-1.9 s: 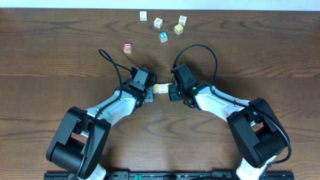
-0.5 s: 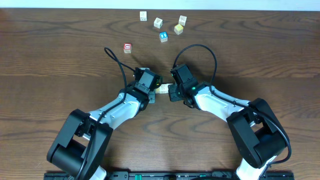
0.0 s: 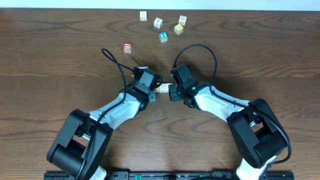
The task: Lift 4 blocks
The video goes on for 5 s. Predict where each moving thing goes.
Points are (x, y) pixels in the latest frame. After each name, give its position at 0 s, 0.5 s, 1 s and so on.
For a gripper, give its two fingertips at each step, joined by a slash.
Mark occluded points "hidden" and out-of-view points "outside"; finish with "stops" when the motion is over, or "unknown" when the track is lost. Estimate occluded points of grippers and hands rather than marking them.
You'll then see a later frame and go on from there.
white wooden block: (149, 89) (150, 89) (151, 89) (152, 91) (152, 91) (153, 91) (154, 91) (156, 92) (157, 92) stops
yellow-topped block: (157, 89) (157, 88) (158, 89) (159, 89) (159, 89) (160, 89) (161, 89) (163, 90) (164, 90) stops
white picture block: (164, 88) (164, 88) (165, 88) (166, 88) (166, 89) (167, 88) (168, 88) (170, 88) (171, 88) stops
white picture block: (171, 88) (172, 88) (172, 87) (173, 87) (173, 87) (174, 87) (176, 87) (177, 86) (178, 86) stops
robot's left gripper: (145, 89)/(146, 89) (146, 90)/(147, 90) (146, 93)/(147, 93) (145, 93)/(148, 93) (147, 92)/(148, 92) (147, 92)/(148, 92) (150, 93)/(151, 93) (151, 94)/(152, 94) (153, 94)/(154, 94) (155, 95)/(155, 95) (156, 95)/(157, 95)
robot's right gripper: (174, 90)/(174, 90) (175, 90)/(175, 90) (175, 90)/(175, 90) (176, 89)/(176, 89) (176, 89)/(176, 89) (176, 89)/(176, 89) (179, 88)/(179, 88) (180, 88)/(180, 88) (182, 88)/(182, 88) (184, 87)/(184, 87) (186, 86)/(186, 86)

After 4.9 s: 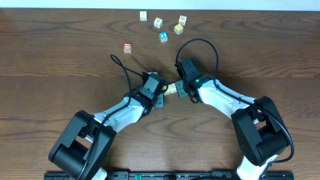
robot's left gripper: (156, 95)/(157, 95) (155, 95)/(156, 95) (153, 95)/(156, 95) (153, 95)/(156, 95) (154, 95)/(157, 95) (155, 95)/(158, 95) (156, 95)/(159, 95) (156, 95)/(159, 95) (154, 95)/(155, 95) (133, 82)/(133, 82) (85, 62)/(86, 61)
robot's right gripper: (185, 85)/(185, 85) (185, 87)/(185, 87) (185, 87)/(186, 87) (185, 87)/(186, 87) (187, 89)/(187, 89) (189, 88)/(189, 88) (190, 89)/(190, 89) (196, 87)/(196, 87) (207, 76)/(207, 76) (213, 75)/(213, 75) (218, 59)/(219, 59)

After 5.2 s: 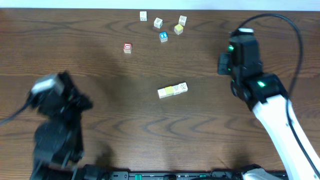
robot's left gripper: (61, 75)/(64, 74) (33, 103)/(44, 98) (25, 106)/(50, 95) (25, 107)/(51, 95) (25, 107)/(51, 95) (26, 107)/(52, 96) (26, 107)/(52, 96) (27, 108)/(53, 96) (32, 111)/(59, 100) (42, 121)/(68, 111) (46, 126)/(72, 117)
robot's right gripper: (230, 54)/(233, 55) (245, 66)/(267, 67) (240, 77)/(275, 79) (236, 85)/(270, 86) (253, 108)/(290, 109) (258, 133)/(295, 134) (257, 139)/(294, 140) (258, 139)/(294, 140) (274, 158)/(312, 167) (272, 163)/(309, 173) (272, 163)/(309, 172)

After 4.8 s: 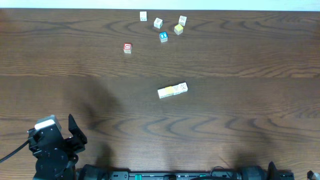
robot's left gripper: (46, 124)/(71, 116) (47, 128)/(72, 120) (47, 129)/(73, 121) (48, 129)/(73, 121) (48, 129)/(73, 121) (48, 129)/(73, 121) (48, 129)/(73, 121) (52, 100)/(74, 92) (80, 105)/(98, 100) (83, 106)/(101, 102) (83, 106)/(102, 102)
robot's right gripper: (272, 163)/(309, 173) (272, 163)/(309, 172) (297, 145)/outside (267, 100)/(298, 107) (240, 100)/(266, 104) (238, 101)/(265, 103) stops

